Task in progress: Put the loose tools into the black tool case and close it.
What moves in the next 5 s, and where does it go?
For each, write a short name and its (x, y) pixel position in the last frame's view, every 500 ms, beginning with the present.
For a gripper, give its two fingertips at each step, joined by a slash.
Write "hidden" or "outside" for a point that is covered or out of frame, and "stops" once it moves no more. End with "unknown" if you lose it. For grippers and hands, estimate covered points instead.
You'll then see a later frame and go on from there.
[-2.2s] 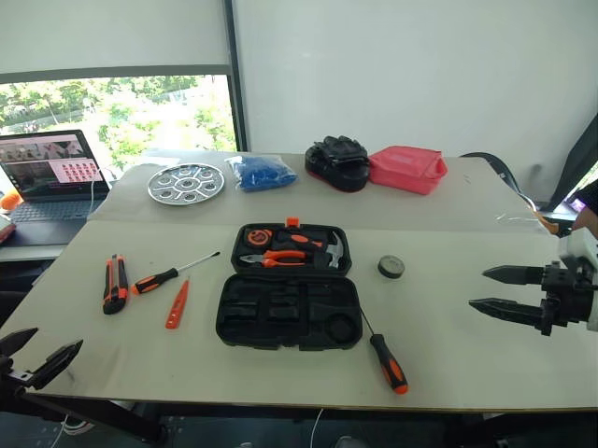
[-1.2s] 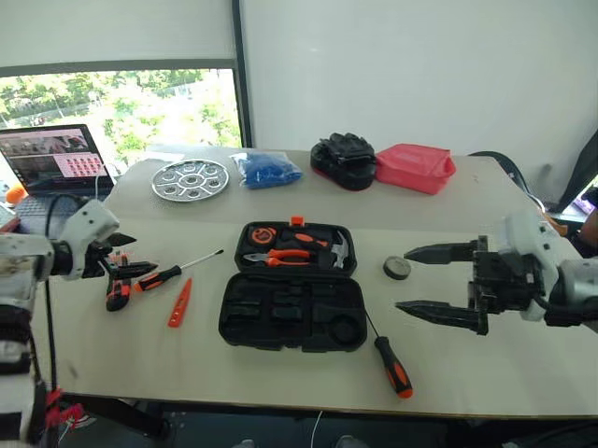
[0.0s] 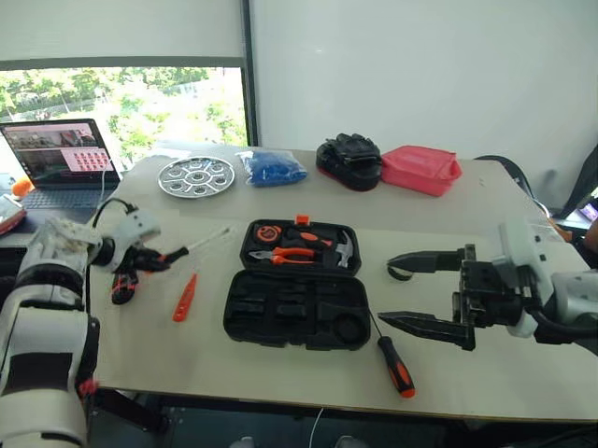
black and orange screwdriver: (180, 252) (251, 242) (283, 281) (284, 281) (282, 278) (285, 279) (286, 280) (286, 281) (288, 281) (284, 282) (282, 282)
left gripper: (165, 257)/(170, 267) (230, 241)/(234, 254) (263, 276)/(266, 288) (268, 275)/(271, 287) (280, 266)/(283, 278) (282, 268)/(285, 275) (279, 272)/(282, 277) (285, 268)/(288, 273) (299, 248)/(296, 266) (309, 239)/(296, 276) (306, 249)/(291, 288)
right gripper: (387, 262)/(377, 315) (387, 270)/(377, 322) (386, 268)/(375, 317) (386, 268)/(373, 316) (387, 269)/(373, 316) (389, 272)/(374, 318) (390, 273)/(375, 316) (395, 270)/(377, 311) (441, 296)/(415, 330) (499, 357)/(464, 385) (451, 362)/(418, 385)

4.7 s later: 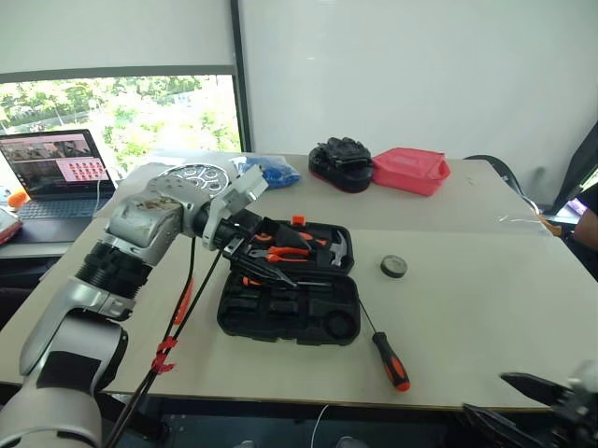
black and orange screwdriver: (389, 353) (389, 353) (407, 347) (417, 306) (330, 265) (311, 291) (309, 293) (307, 293) (306, 293) stops
left gripper: (312, 249)/(297, 287) (303, 249)/(287, 289) (298, 244)/(284, 283) (278, 243)/(268, 283) (228, 248)/(221, 290) (223, 255)/(215, 298) (229, 253)/(222, 295) (234, 251)/(226, 293) (235, 250)/(227, 292) (236, 251)/(229, 293) (239, 251)/(232, 294)
right gripper: (499, 375)/(462, 405) (419, 353)/(388, 372) (429, 359)/(410, 370) (437, 320)/(425, 329) (351, 264)/(347, 280) (331, 283)/(331, 302) (329, 280)/(325, 312) (320, 282)/(317, 293) (312, 285)/(310, 291) (307, 287)/(305, 293) (303, 288)/(301, 294)

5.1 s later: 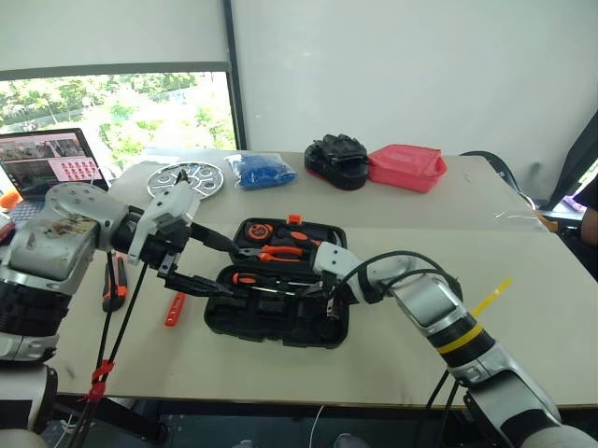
orange voltage tester pen: (181, 301) (181, 301) (181, 301) (181, 301) (181, 301) (183, 301) (199, 283) (233, 243) (256, 287) (258, 293) (259, 294)
left gripper: (240, 251)/(233, 294) (191, 274)/(201, 307) (88, 329)/(119, 353) (107, 298)/(142, 315) (182, 292)/(188, 300) (195, 286)/(202, 296) (202, 273)/(205, 282) (233, 234)/(235, 247) (252, 281)/(253, 291) (254, 287)/(256, 298) (260, 284)/(250, 302)
right gripper: (303, 288)/(301, 294) (319, 243)/(317, 260) (340, 243)/(332, 287) (337, 250)/(329, 299) (329, 258)/(319, 309) (326, 262)/(314, 314) (336, 265)/(324, 317) (358, 283)/(346, 333) (359, 289)/(343, 341) (358, 286)/(340, 336) (357, 285)/(339, 334)

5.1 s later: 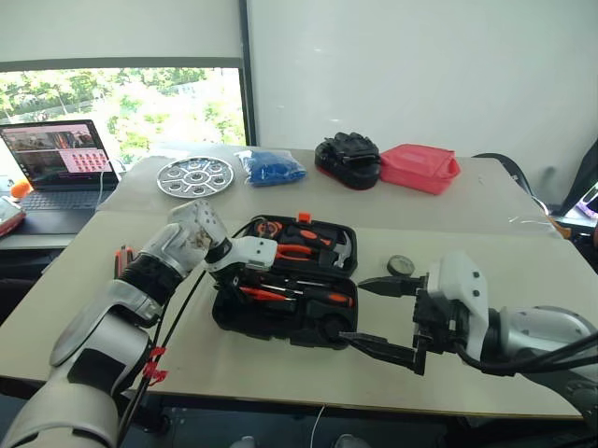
left gripper: (261, 284)/(249, 302) (257, 266)/(250, 281) (252, 287)/(253, 293) (258, 288)/(257, 294) (260, 286)/(259, 291) (262, 283)/(261, 288) (263, 280)/(262, 285) (265, 270)/(264, 275) (173, 288)/(187, 304) (67, 328)/(102, 337) (120, 271)/(129, 278)
right gripper: (357, 285)/(338, 334) (354, 288)/(336, 338) (354, 289)/(336, 337) (353, 290)/(335, 339) (353, 290)/(335, 338) (352, 290)/(335, 338) (352, 289)/(335, 337) (352, 287)/(335, 336) (351, 259)/(336, 306) (329, 251)/(323, 297) (321, 262)/(316, 310)

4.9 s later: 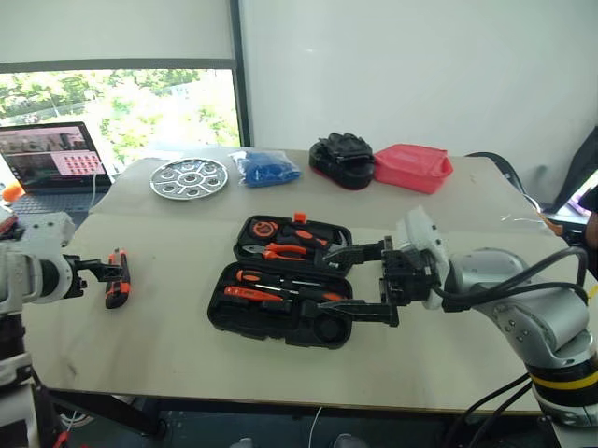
orange and black utility knife: (120, 281) (127, 268) (136, 252) (204, 267) (264, 308) (266, 311) (263, 317) (268, 317) stops
left gripper: (121, 269)/(124, 276) (130, 262)/(138, 269) (143, 250)/(149, 258) (198, 265)/(202, 276) (247, 300)/(246, 315) (250, 303)/(248, 319) (256, 299)/(243, 326) (257, 298)/(254, 304) (263, 303)/(261, 310) (266, 305)/(263, 312) (277, 280)/(276, 292)
right gripper: (322, 259)/(317, 306) (329, 264)/(321, 312) (339, 266)/(327, 314) (346, 276)/(332, 323) (353, 282)/(335, 329) (355, 279)/(336, 325) (354, 279)/(335, 325) (353, 281)/(335, 327) (353, 281)/(335, 327) (352, 280)/(334, 326) (374, 278)/(354, 318)

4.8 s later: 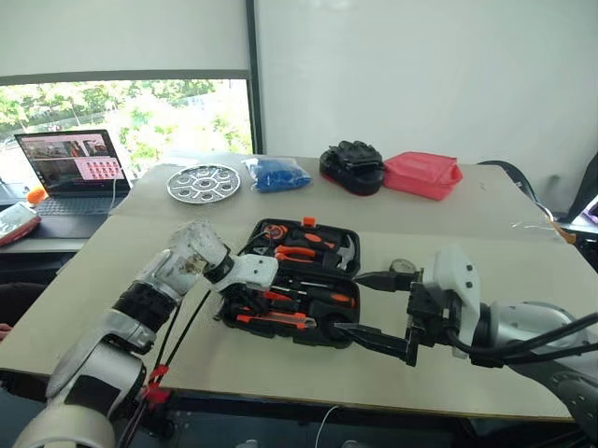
black tape roll: (397, 267) (397, 267) (397, 267) (397, 267) (376, 276) (356, 285) (337, 299) (337, 318) (337, 324) stops
left gripper: (267, 307)/(264, 314) (292, 240)/(292, 260) (290, 227)/(292, 256) (287, 217)/(290, 253) (286, 227)/(287, 266) (285, 238)/(285, 280) (285, 248)/(283, 292) (283, 257)/(279, 299) (282, 256)/(279, 299) (287, 253)/(283, 296) (292, 253)/(288, 296)
right gripper: (352, 279)/(334, 325) (407, 276)/(384, 309) (420, 266)/(396, 293) (417, 256)/(394, 278) (389, 270)/(372, 290) (362, 285)/(349, 303) (338, 303)/(328, 320) (336, 320)/(326, 338) (334, 312)/(327, 349) (327, 310)/(323, 341) (323, 315)/(320, 322)

